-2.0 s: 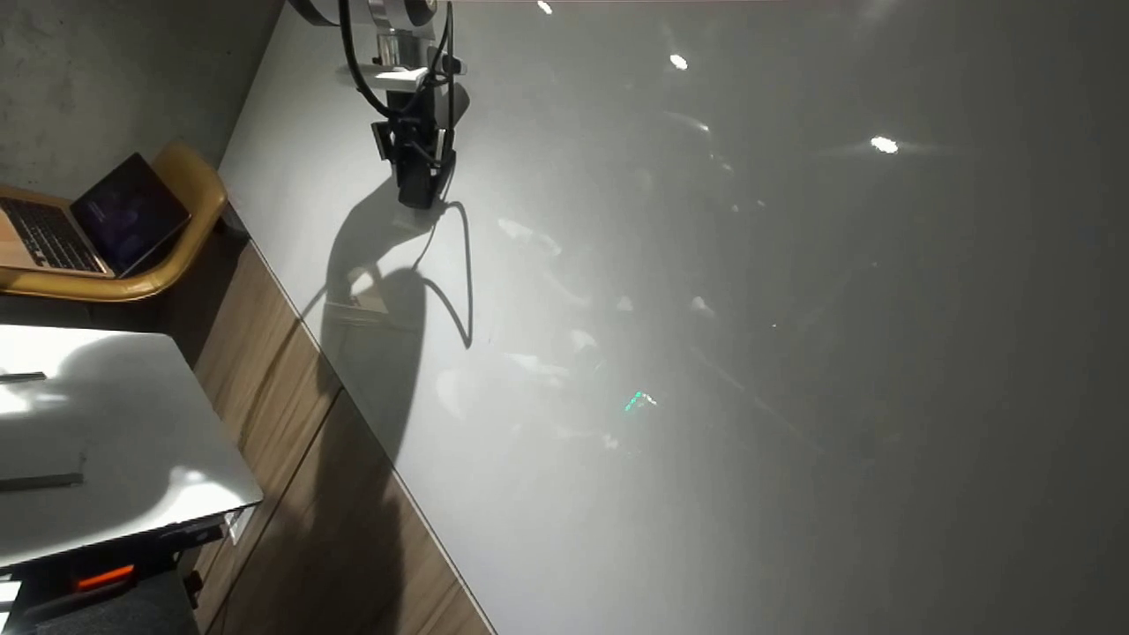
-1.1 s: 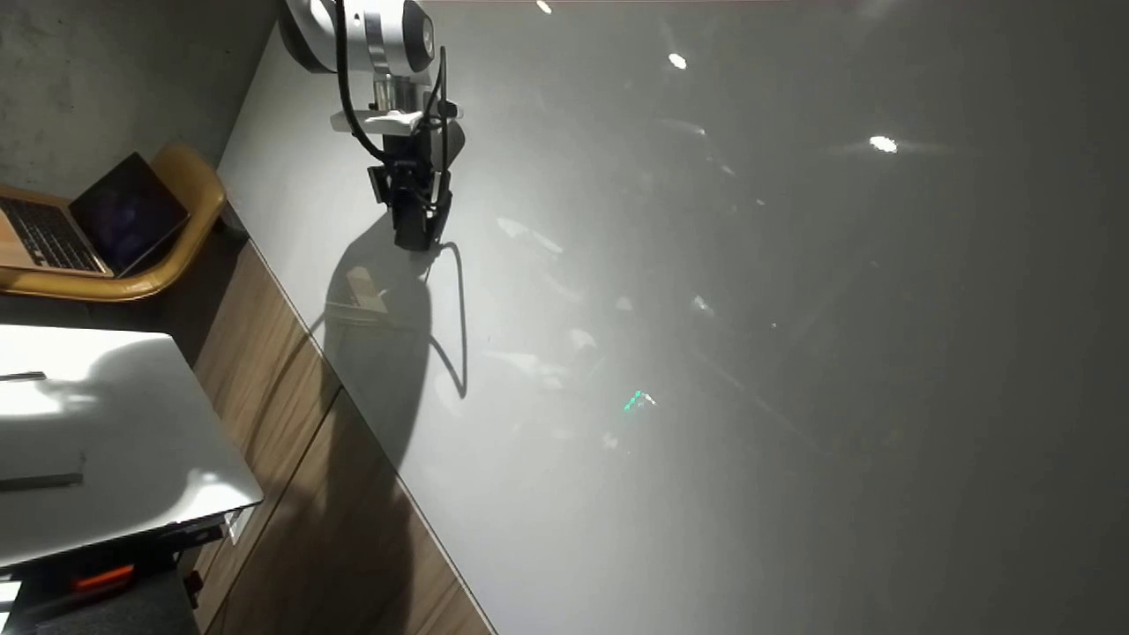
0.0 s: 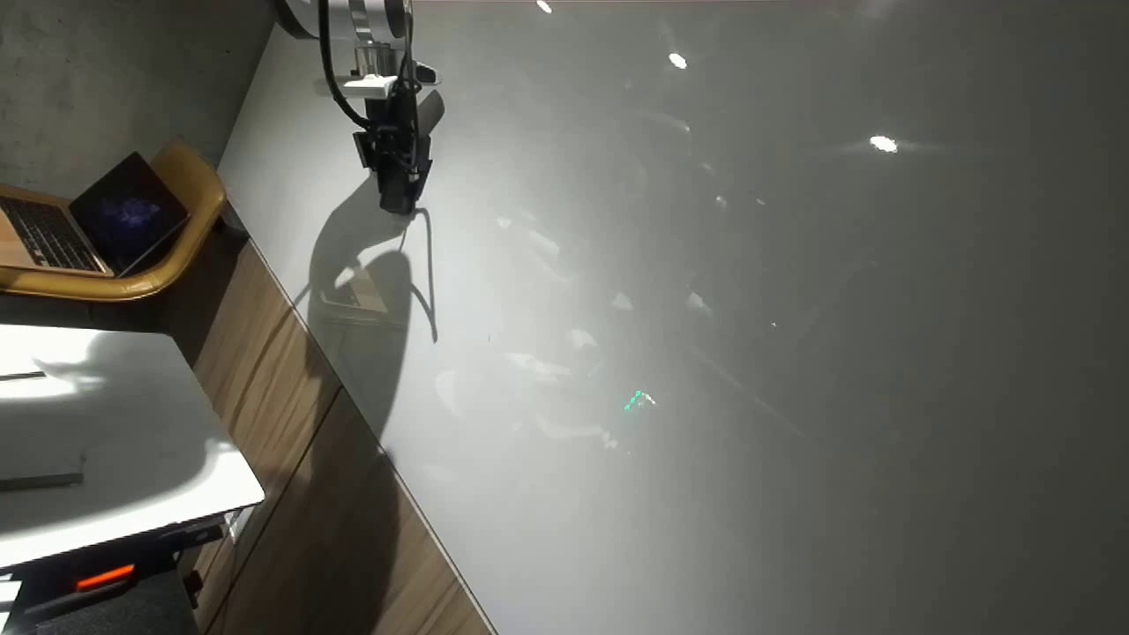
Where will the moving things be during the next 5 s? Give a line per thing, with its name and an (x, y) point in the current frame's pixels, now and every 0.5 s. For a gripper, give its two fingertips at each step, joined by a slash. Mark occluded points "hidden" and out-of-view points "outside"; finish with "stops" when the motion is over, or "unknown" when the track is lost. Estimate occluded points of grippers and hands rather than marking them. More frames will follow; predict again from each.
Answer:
black whiteboard eraser: (399, 183) (386, 171) (386, 169) (397, 171) (425, 182) (437, 202) (427, 203) (412, 198) (415, 183) (420, 168) (424, 155)
gripper: (412, 196)/(388, 194) (399, 181)/(376, 180) (400, 179)/(376, 179) (411, 180)/(387, 181) (443, 188)/(419, 191) (460, 211)/(435, 213) (439, 215)/(414, 216) (428, 206)/(404, 208) (430, 213)/(406, 215) (435, 193)/(410, 196) (443, 157)/(420, 162)

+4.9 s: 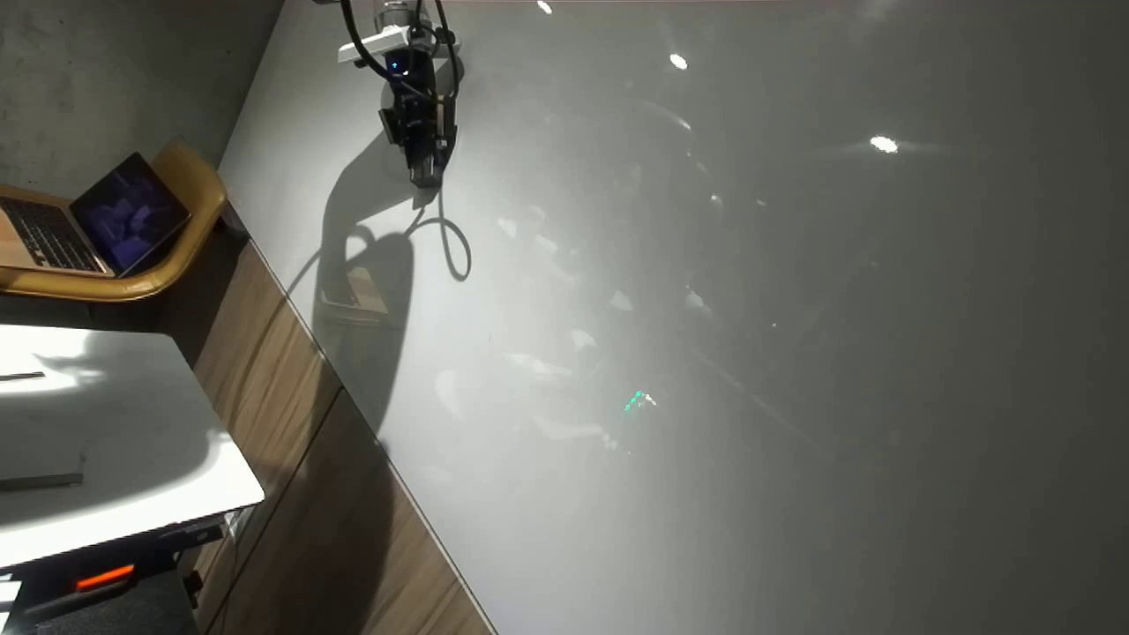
black whiteboard eraser: (423, 157) (426, 151) (429, 151) (432, 163) (431, 172) (429, 171) (429, 171) (422, 189) (409, 229) (387, 241) (354, 239)
gripper: (441, 165)/(417, 169) (445, 155)/(421, 160) (446, 158)/(423, 162) (448, 171)/(426, 171) (446, 183)/(425, 180) (444, 182)/(424, 179) (443, 181)/(424, 179) (436, 199)/(417, 196) (418, 246)/(400, 241) (387, 267)/(366, 260) (383, 232)/(357, 222)

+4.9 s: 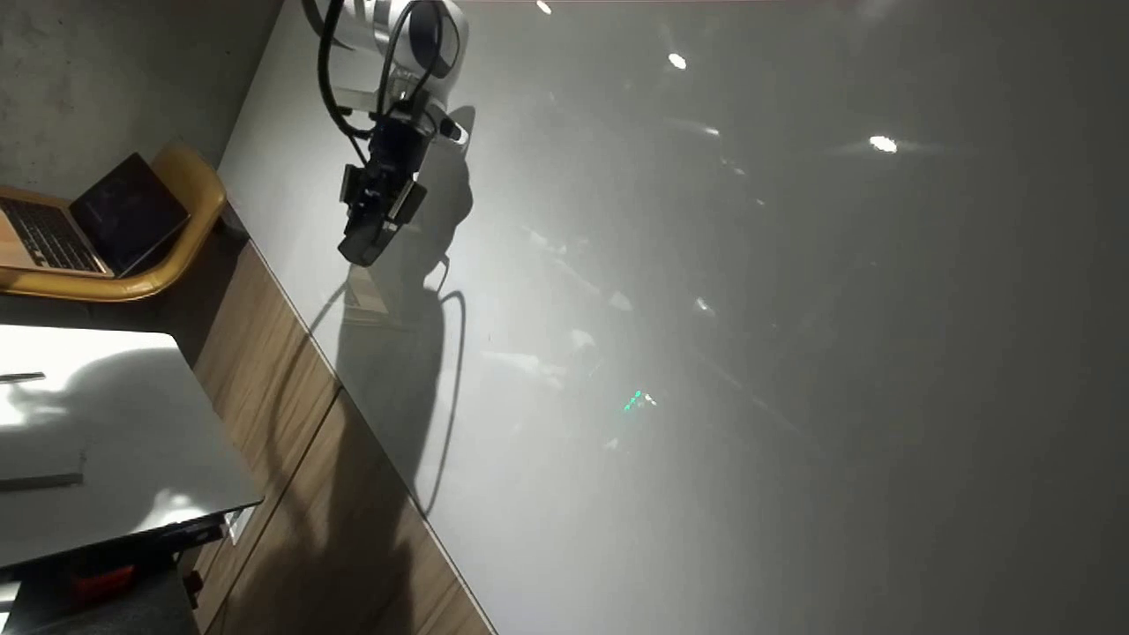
black whiteboard eraser: (370, 231) (311, 261) (250, 302) (197, 352) (186, 367) (177, 381) (179, 388) stops
gripper: (378, 246)/(354, 238) (344, 252)/(318, 236) (241, 327)/(215, 305) (187, 379)/(165, 353) (174, 397)/(154, 369) (165, 401)/(146, 374) (168, 404)/(146, 371) (182, 406)/(149, 360) (224, 347)/(184, 307) (289, 245)/(244, 213) (328, 185)/(279, 156)

